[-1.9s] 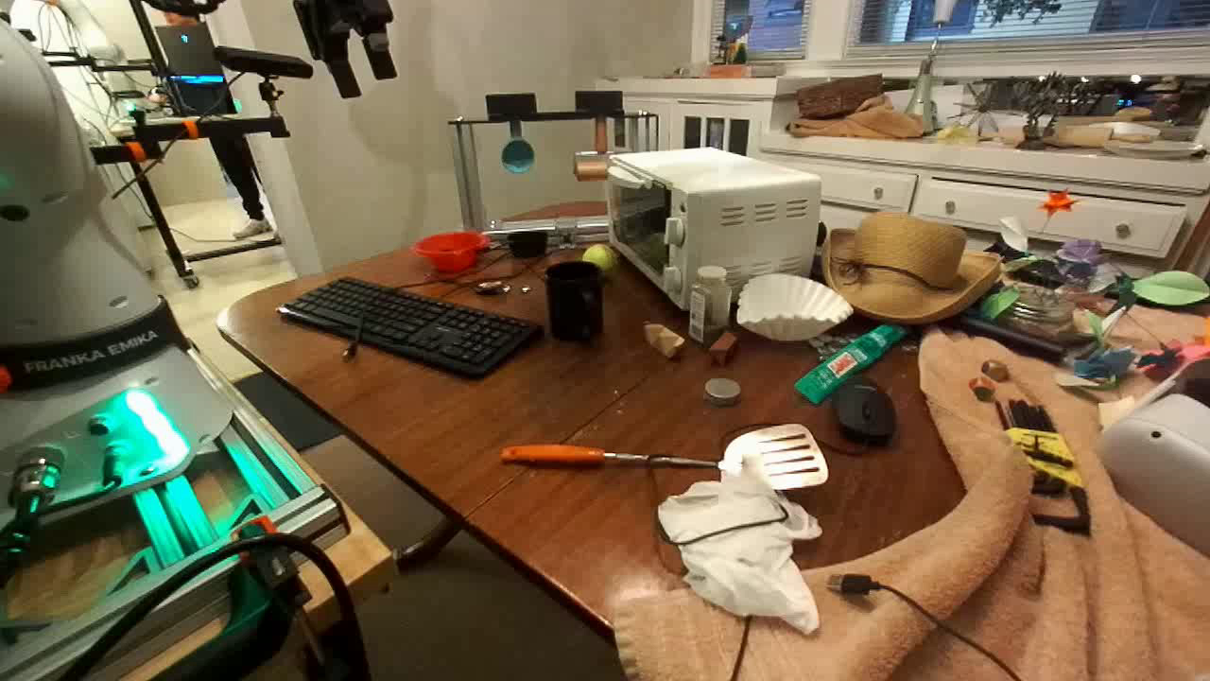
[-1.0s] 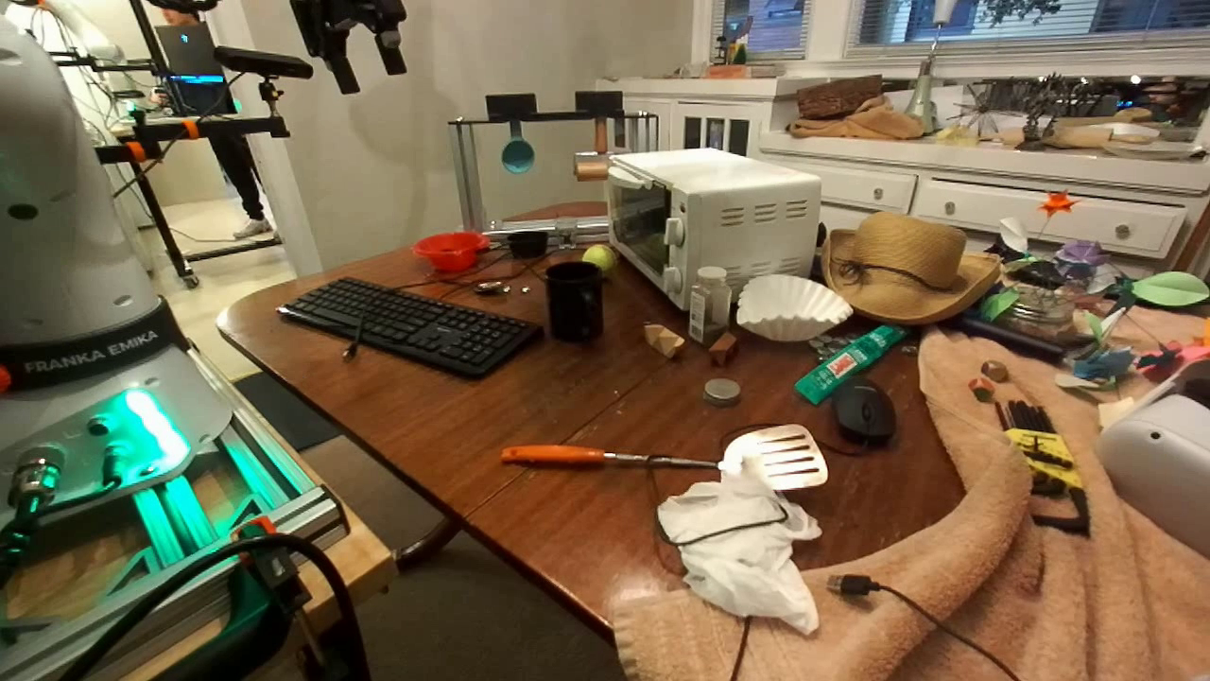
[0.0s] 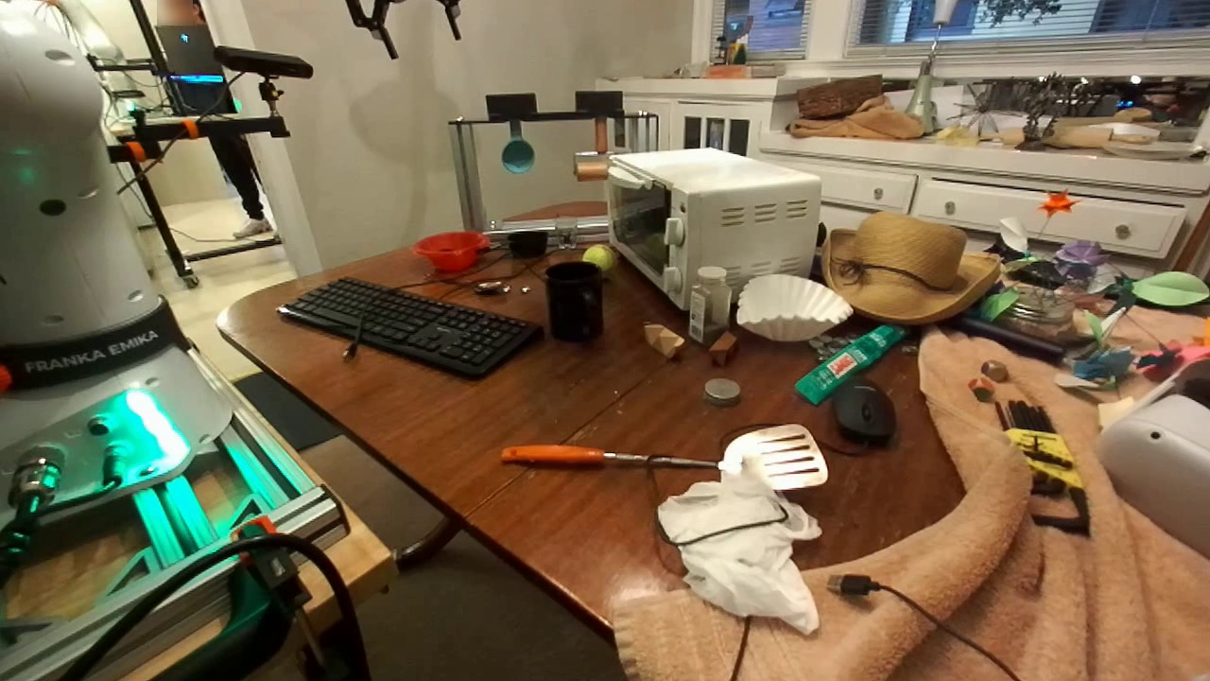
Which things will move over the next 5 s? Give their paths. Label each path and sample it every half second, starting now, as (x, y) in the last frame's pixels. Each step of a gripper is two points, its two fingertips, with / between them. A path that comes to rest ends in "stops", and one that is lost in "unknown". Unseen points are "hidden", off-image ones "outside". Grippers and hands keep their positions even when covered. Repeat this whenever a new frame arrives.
gripper: (458, 41)/(402, 59) (476, 27)/(427, 46) (480, 27)/(432, 46) (484, 27)/(437, 47) (493, 44)/(448, 62) (500, 53)/(457, 69) (510, 63)/(468, 77) (517, 70)/(476, 83) (521, 74)/(481, 87) (523, 82)/(483, 94) (524, 87)/(485, 99)

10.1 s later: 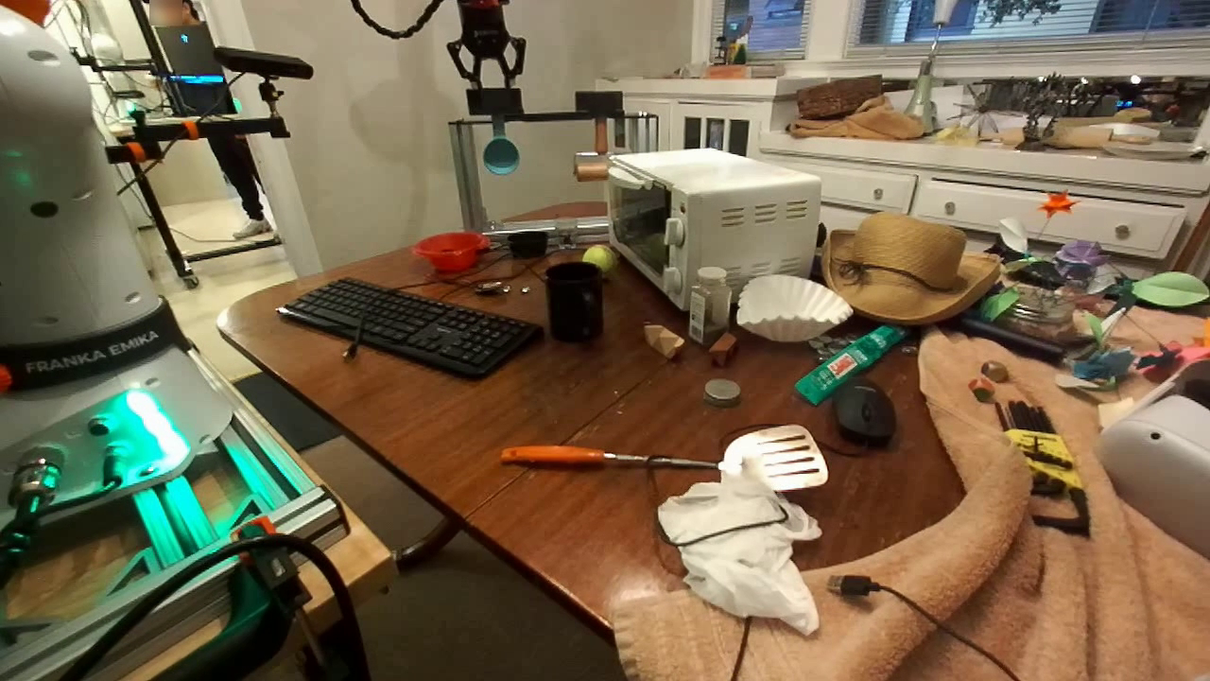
teal measuring scoop with black grip block: (497, 131) (476, 138) (466, 152) (458, 167) (450, 180) (448, 194) (446, 206) (448, 212) (449, 216) stops
gripper: (508, 100)/(486, 102) (489, 107)/(464, 108) (489, 111)/(464, 112) (482, 132)/(458, 132) (466, 158)/(441, 156) (464, 173)/(441, 172) (460, 185)/(437, 185) (461, 191)/(439, 191) (465, 194)/(442, 195) stops

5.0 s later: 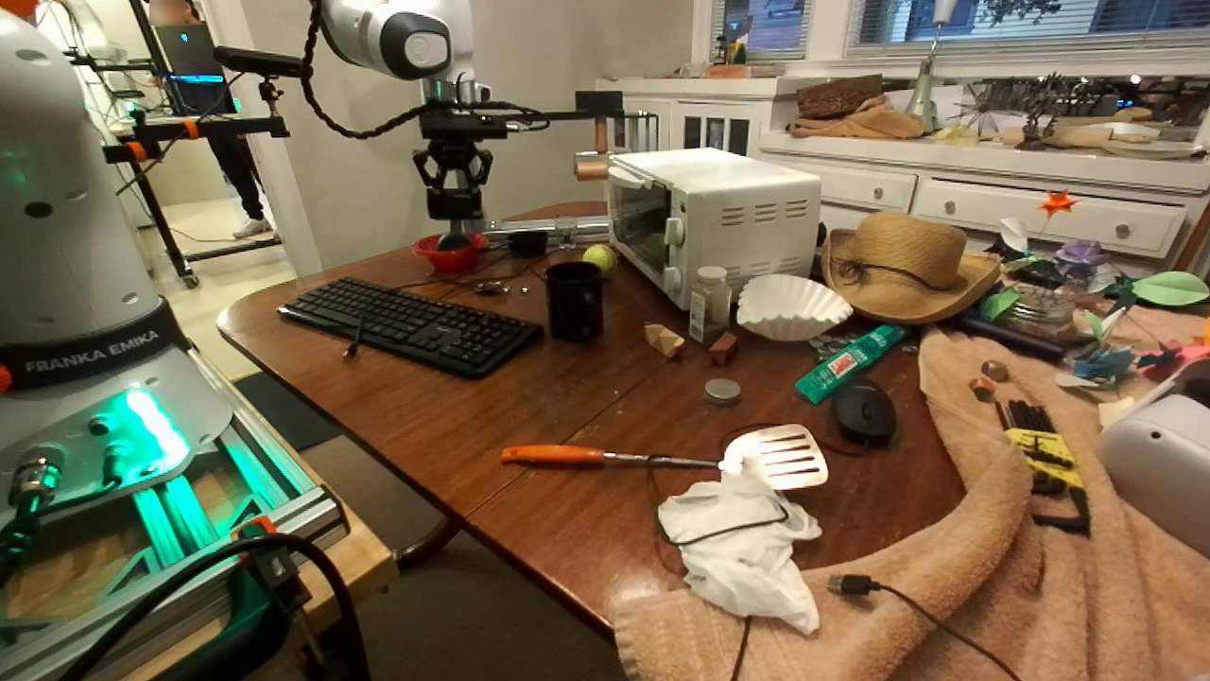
gripper: (469, 202)/(446, 203) (468, 202)/(445, 203) (464, 195)/(441, 197) (457, 184)/(433, 185) (453, 175)/(429, 177) (458, 188)/(435, 189) (464, 197)/(441, 198) (459, 204)/(436, 204) (462, 210)/(439, 209) (463, 210)/(439, 210) (456, 199)/(431, 199)

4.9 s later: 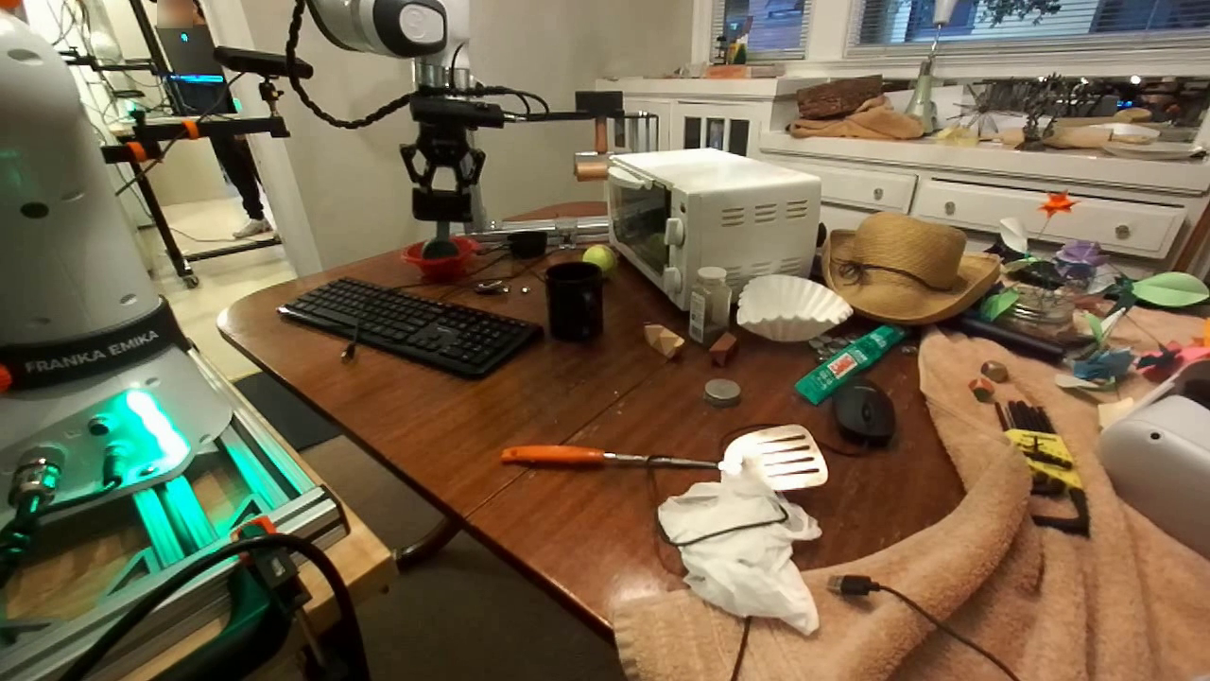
teal measuring scoop with black grip block: (441, 223) (431, 210) (422, 196) (416, 179) (424, 155) (442, 143) (456, 138) (471, 137) (488, 137) (502, 142) (513, 153)
gripper: (458, 203)/(434, 204) (450, 186)/(426, 187) (441, 170)/(416, 171) (426, 148)/(402, 150) (435, 122)/(410, 125) (454, 108)/(430, 113) (457, 105)/(434, 110) (468, 105)/(444, 110) (498, 101)/(473, 106) (510, 104)/(483, 108) (521, 108)/(492, 113)

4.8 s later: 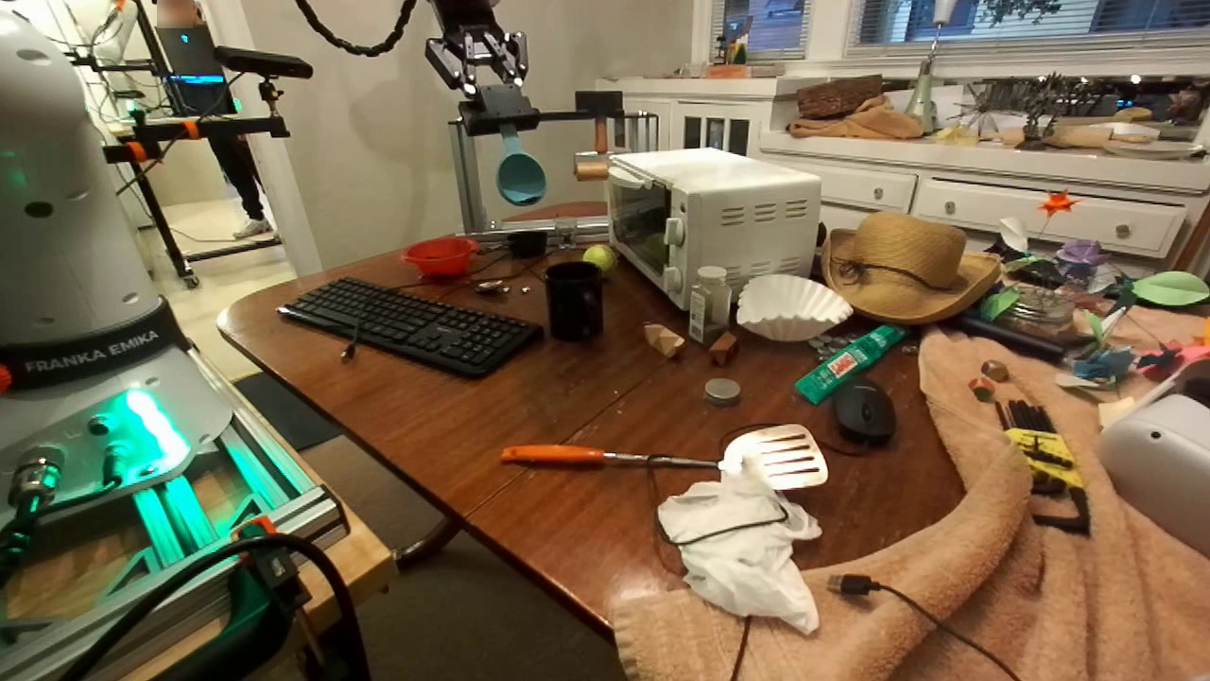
teal measuring scoop with black grip block: (509, 146) (519, 165) (529, 185) (538, 202) (544, 208) (552, 203) (553, 207) (552, 213) (552, 215) (557, 219) (564, 224)
gripper: (517, 106)/(489, 111) (531, 118)/(502, 124) (543, 144)/(514, 151) (548, 162)/(518, 169) (553, 166)/(523, 175) (558, 162)/(528, 171) (560, 171)/(531, 181) (555, 177)/(527, 186) (551, 178)/(523, 189) (554, 183)/(526, 193) (566, 189)/(537, 195)

